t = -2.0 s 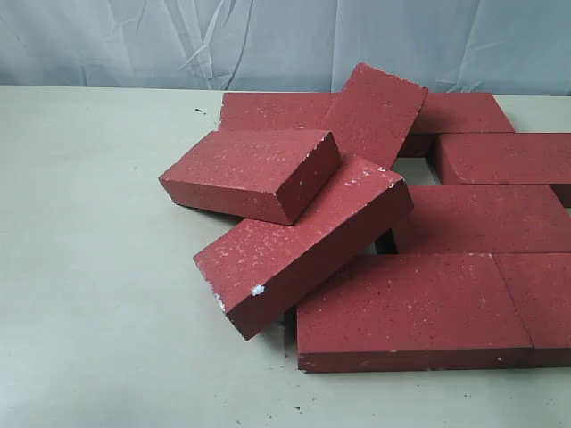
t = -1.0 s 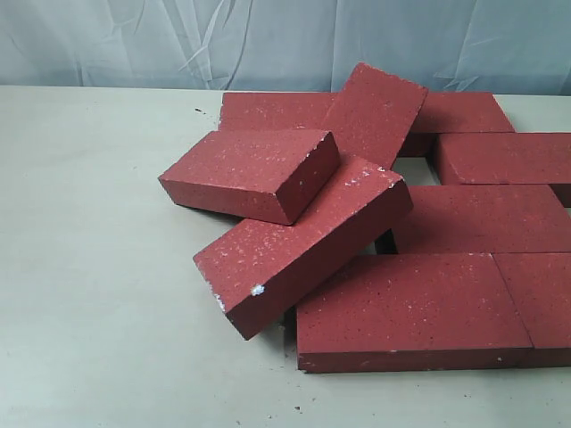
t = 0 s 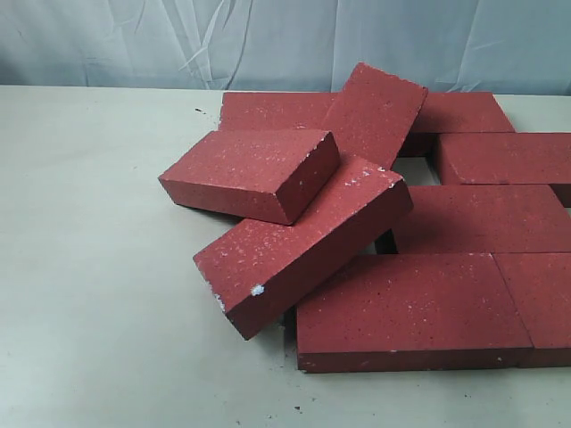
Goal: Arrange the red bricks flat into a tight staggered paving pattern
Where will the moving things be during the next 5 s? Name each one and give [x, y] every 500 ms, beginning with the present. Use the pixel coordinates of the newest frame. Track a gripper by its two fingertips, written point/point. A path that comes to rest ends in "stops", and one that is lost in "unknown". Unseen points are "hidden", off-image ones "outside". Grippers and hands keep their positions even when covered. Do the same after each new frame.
red brick: [252, 175] [252, 175] [252, 175] [252, 175] [241, 177] [243, 178] [232, 171] [210, 161] [200, 172] [191, 181] [164, 173]
robot's left gripper: outside outside [41, 133]/[41, 133] [129, 161]/[129, 161] [144, 169]/[144, 169] [160, 170]/[160, 170] [159, 162]/[160, 162] [97, 155]/[97, 155] [38, 159]/[38, 159] [108, 158]/[108, 158] [103, 158]/[103, 158]
robot's right gripper: outside [557, 21]/[557, 21] [398, 106]/[398, 106] [349, 142]/[349, 142] [327, 151]/[327, 151] [327, 147]/[327, 147] [324, 138]/[324, 138] [264, 93]/[264, 93] [256, 109]/[256, 109] [292, 161]/[292, 161] [264, 161]/[264, 161]

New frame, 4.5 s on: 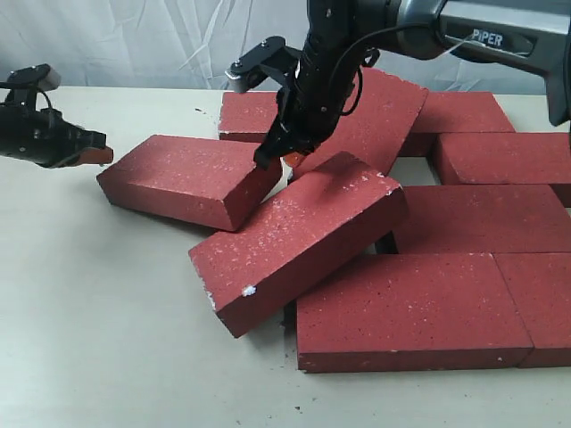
red brick: [191, 181] [164, 173] [137, 165] [123, 166] [128, 176] stops
red brick with white chips: [298, 242] [297, 241] [297, 241] [296, 241] [296, 241] [296, 241] [296, 241] [296, 241] [296, 241] [291, 244] [287, 246]
red brick: [359, 134] [359, 134] [359, 134] [359, 134] [359, 134] [359, 134] [359, 134] [359, 134] [359, 134] [346, 134] [339, 135]
robot's left gripper: [108, 158]/[108, 158] [103, 158]/[103, 158] [53, 165]/[53, 165] [24, 163]/[25, 163] [26, 135]/[26, 135] [118, 104]/[118, 104] [124, 108]/[124, 109] stops
robot's right gripper: [292, 161]/[292, 161] [264, 161]/[264, 161] [229, 121]/[229, 121] [231, 134]/[231, 134] [319, 65]/[319, 65] [473, 72]/[473, 72] [396, 118]/[432, 152] [374, 135]/[414, 166] [369, 126]/[405, 157] [356, 121]/[384, 150] [361, 132]/[393, 157]

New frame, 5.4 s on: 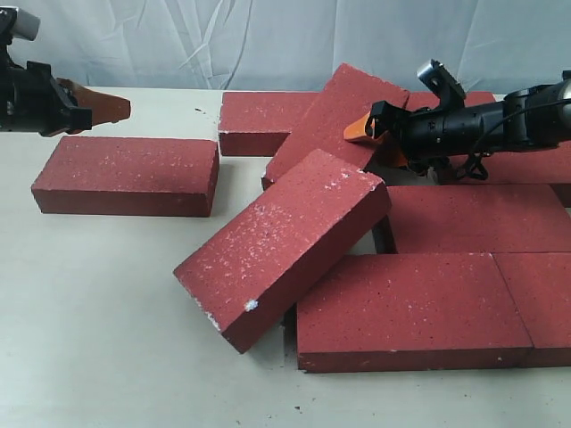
red brick: [335, 135] [334, 133] [343, 99] [333, 47] [209, 62] [116, 105] [107, 140] [110, 153] [113, 159] stops
robot's left gripper: [124, 109]/[124, 109] [123, 109]/[124, 109] [123, 109]/[124, 109] [123, 108]/[124, 108] [21, 93]/[22, 93] [18, 90]/[19, 90] [18, 90]/[19, 90] [18, 90]/[19, 90] [56, 78]/[57, 78] [161, 112]/[162, 112] [221, 140]/[221, 140]
robot's right gripper: [347, 136]/[380, 159] [343, 137]/[371, 159] [349, 113]/[378, 133] outside/[413, 14] [226, 41]/[263, 59] [114, 94]/[154, 111] [124, 123]/[166, 139] [159, 84]/[206, 104] [276, 65]/[278, 66] [347, 85]/[349, 84] [373, 143]/[374, 141]

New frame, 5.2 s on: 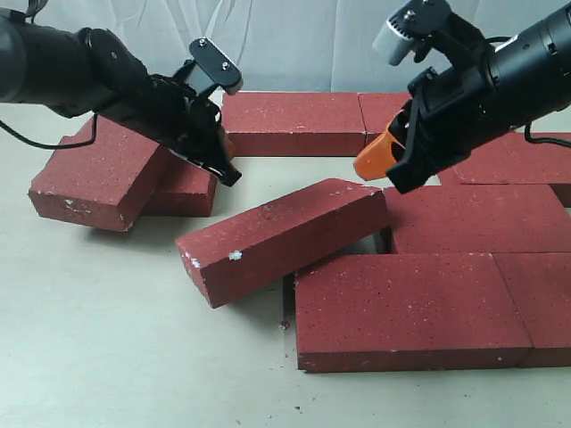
red brick: [128, 176] [128, 176] [126, 176] [109, 173] [99, 169] stops
red brick with white chips: [284, 241] [284, 241] [284, 241] [284, 241] [284, 237] [281, 212] [275, 176] [275, 176] [278, 175] [282, 173] [285, 171]
red brick: [113, 159] [113, 159] [113, 159] [95, 156] [86, 152] stops
robot's left gripper: [229, 153]/[229, 153] [223, 168]/[223, 168] [221, 174]/[221, 174] [199, 169]/[199, 170] [191, 166]/[192, 167] [170, 165]/[171, 166] [178, 176]/[178, 176] [186, 156]/[186, 157] [190, 165]/[190, 165] [199, 165]/[199, 165] [199, 164]/[199, 164]
robot's right gripper: [360, 166]/[361, 164] [319, 204]/[320, 202] [326, 226]/[327, 224] [330, 228]/[330, 226] [309, 265]/[309, 263] [265, 220]/[266, 218] [327, 209]/[328, 209] [303, 228]/[303, 228] [313, 214]/[313, 214] [328, 197]/[328, 197] [327, 183]/[327, 183]

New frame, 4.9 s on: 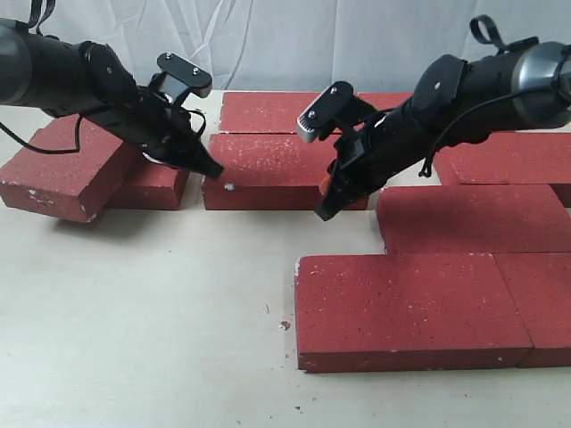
red brick with white chips: [285, 171] [285, 171] [296, 171] [313, 171] [315, 171] [315, 171] [325, 172] [344, 172] [354, 171] [369, 171] [372, 171]
robot's left gripper: [199, 162]/[199, 162] [199, 169]/[200, 170] [209, 169]/[209, 170] [229, 169]/[230, 170] [214, 159]/[214, 159] [209, 168]/[210, 168] [226, 170]/[226, 171] [258, 179]/[258, 179] [272, 183]/[273, 184] [286, 179]/[287, 179] [259, 180]/[259, 180]
robot's right gripper: [327, 194]/[327, 193] [326, 202]/[326, 202] [328, 209]/[328, 209] [330, 206]/[330, 206] [334, 203]/[334, 203] [335, 192]/[335, 192] [400, 152]/[400, 152] [421, 146]/[421, 146] stops

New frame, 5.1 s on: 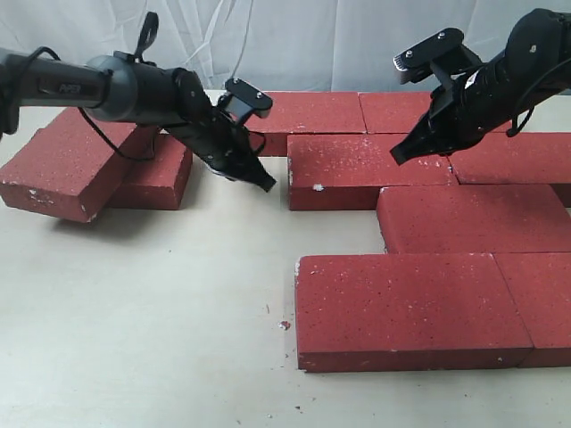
red brick: [86, 152] [86, 152] [86, 152] [86, 152] [86, 152] [86, 150] [87, 146] [123, 128] [192, 132] [217, 173] [211, 200]
robot's left gripper: [251, 177]/[251, 177] [174, 89]/[174, 89] [22, 98]/[23, 98] outside outside/[6, 166] [25, 221]/[46, 175] [22, 212]/[39, 179] [21, 137]/[39, 113] [95, 127]/[113, 112] [131, 147]/[150, 140] [115, 184]/[137, 180]
robot's right gripper: [421, 148]/[421, 148] [412, 147]/[413, 147] stops

